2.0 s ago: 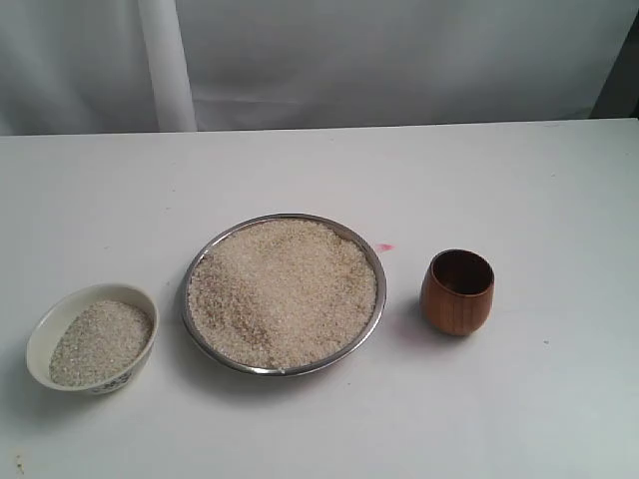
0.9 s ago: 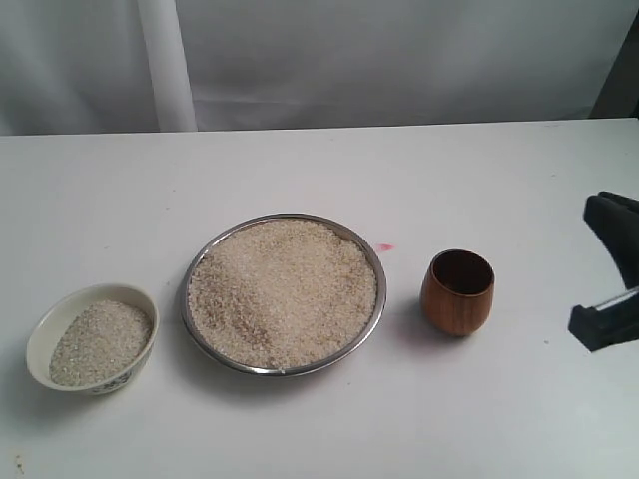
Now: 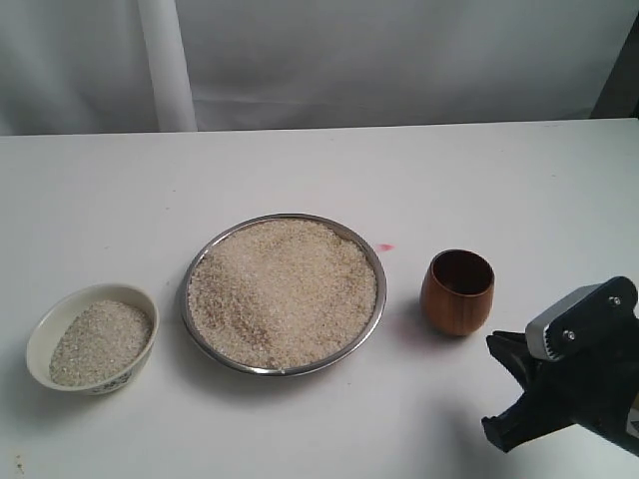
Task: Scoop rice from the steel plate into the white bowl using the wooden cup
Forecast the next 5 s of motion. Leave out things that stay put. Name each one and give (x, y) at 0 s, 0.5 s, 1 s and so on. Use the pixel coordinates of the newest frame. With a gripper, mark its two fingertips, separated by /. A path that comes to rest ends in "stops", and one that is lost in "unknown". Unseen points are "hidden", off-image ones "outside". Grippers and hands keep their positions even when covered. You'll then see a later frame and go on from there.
wooden cup: (457, 292) (457, 292) (457, 292) (457, 292) (457, 292) (457, 292) (456, 291) (454, 289) (454, 288) (451, 286) (454, 262)
robot's right gripper: (495, 340)/(495, 340) (473, 371)/(514, 342) (452, 341)/(534, 303) (435, 307)/(516, 267) (423, 291)/(502, 253) (403, 291)/(475, 256) (399, 295)/(468, 264) (401, 305)/(470, 274) (400, 300)/(469, 270) (408, 293)/(459, 271) (403, 275)/(454, 251)

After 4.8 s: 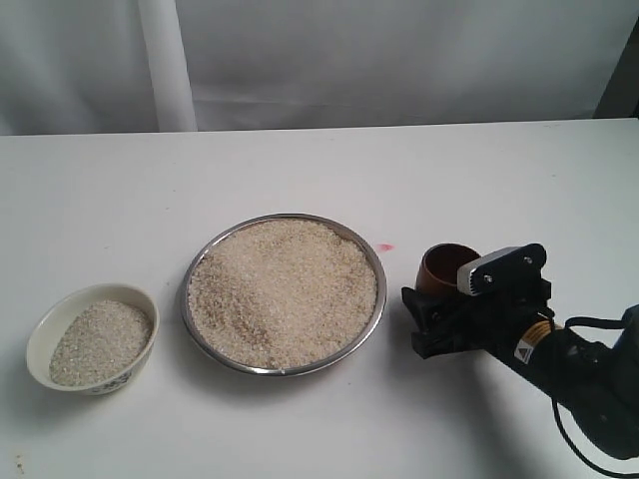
wooden cup: (449, 284) (460, 230) hidden hidden hidden hidden hidden (318, 242) hidden (303, 276) (297, 272)
robot's right gripper: (407, 294)/(457, 271) (416, 251)/(470, 223) (398, 205)/(430, 136) (384, 191)/(368, 126) (391, 215)/(359, 163) (377, 226)/(342, 179) (370, 235)/(332, 191) (350, 260)/(310, 216) (337, 290)/(300, 240) (314, 307)/(295, 248) (309, 311)/(306, 250)

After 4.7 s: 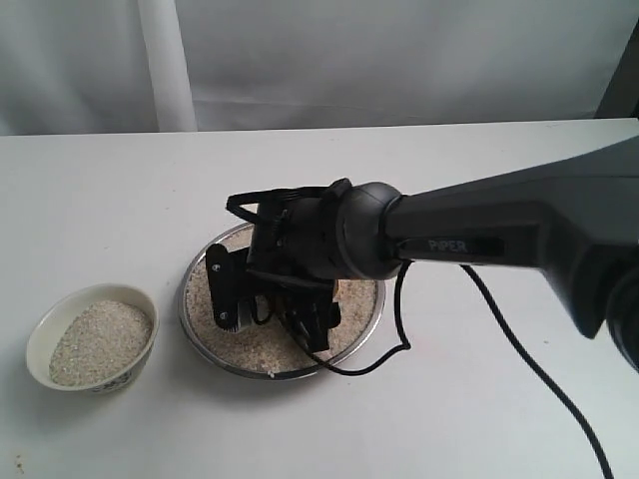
wooden cup: (303, 276) (293, 270) (283, 263) (274, 256) (279, 233) (272, 226) hidden (122, 271) hidden (113, 257) (108, 237)
robot's right gripper: (313, 310)/(301, 249) (303, 311)/(304, 250) (280, 308)/(299, 249) (258, 287)/(286, 231) (269, 263)/(302, 209) (256, 259)/(288, 201) (151, 245)/(169, 170) (147, 289)/(127, 219) (153, 291)/(116, 229) (150, 272)/(101, 217) (141, 241)/(74, 200)

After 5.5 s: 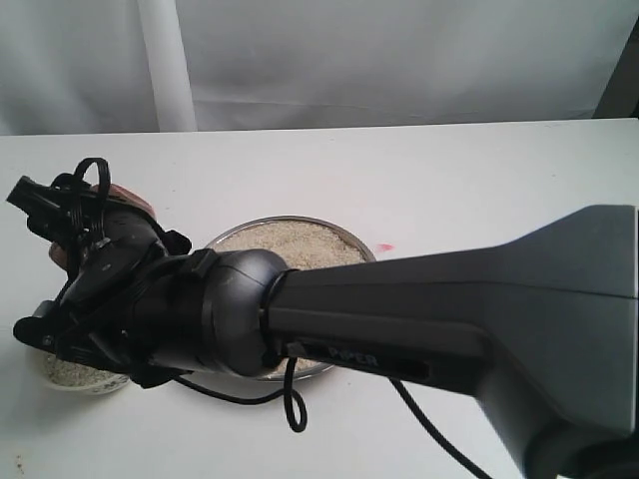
wooden cup: (104, 234) (202, 158) (281, 148) (325, 204) (315, 222) (294, 242) hidden hidden hidden (258, 250) (243, 237)
robot's right gripper: (138, 232)/(66, 195) (164, 191)/(146, 115) (321, 180)/(306, 115) (352, 225)/(324, 173) (346, 236)/(317, 186) (305, 271)/(277, 219) (302, 290)/(290, 231) (288, 297)/(298, 236) (278, 308)/(300, 250) (236, 280)/(270, 229) (223, 273)/(258, 221)

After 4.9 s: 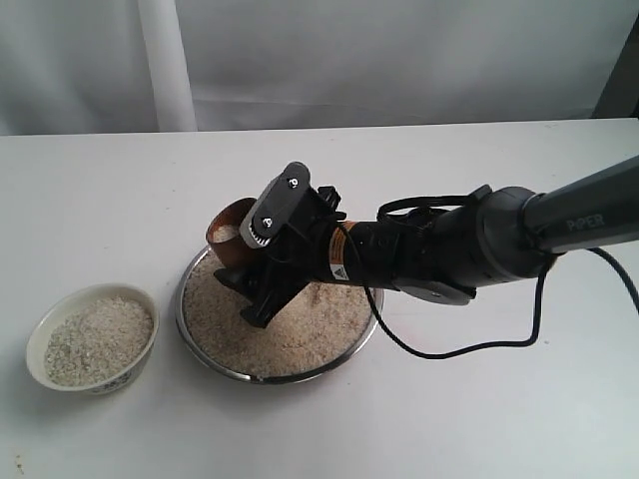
wooden cup: (243, 237) hidden (112, 239) (112, 259) (112, 266) (92, 263) (88, 255) (127, 167) (192, 160) (275, 206) (316, 233)
robot's right gripper: (223, 274)/(258, 222) (187, 243)/(216, 178) (127, 261)/(121, 185) (144, 279)/(105, 219) (146, 271)/(91, 223) (127, 264)/(63, 222) (122, 250)/(52, 212) (120, 225)/(121, 150) (285, 161)/(306, 92) (336, 234)/(313, 181) (337, 249)/(311, 197)

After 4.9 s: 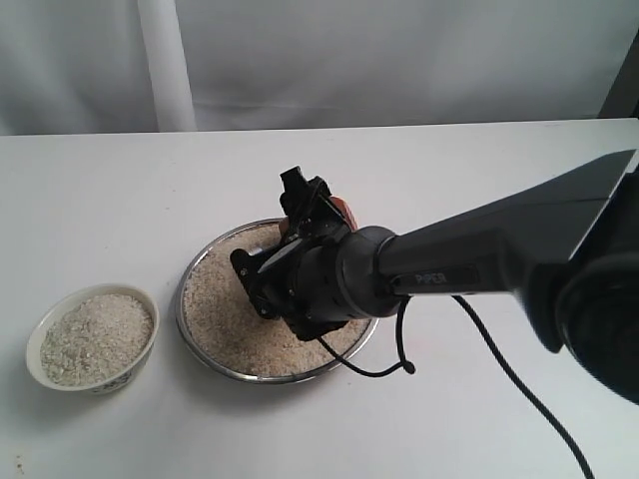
wooden cup: (318, 231) (307, 243) (296, 254) (286, 261) (279, 269) (273, 276) (268, 282) (246, 269) (232, 249) (229, 222) (174, 218)
steel plate of rice: (280, 300) (279, 301) (277, 302) (274, 304) (272, 306) stops
robot's right gripper: (339, 246)/(314, 195) (319, 265)/(292, 214) (316, 277)/(295, 222) (300, 287)/(288, 228) (287, 291)/(286, 231) (267, 296)/(280, 236) (259, 309)/(276, 250) (242, 300)/(265, 242) (221, 282)/(247, 225) (218, 257)/(245, 198) (163, 229)/(190, 160)

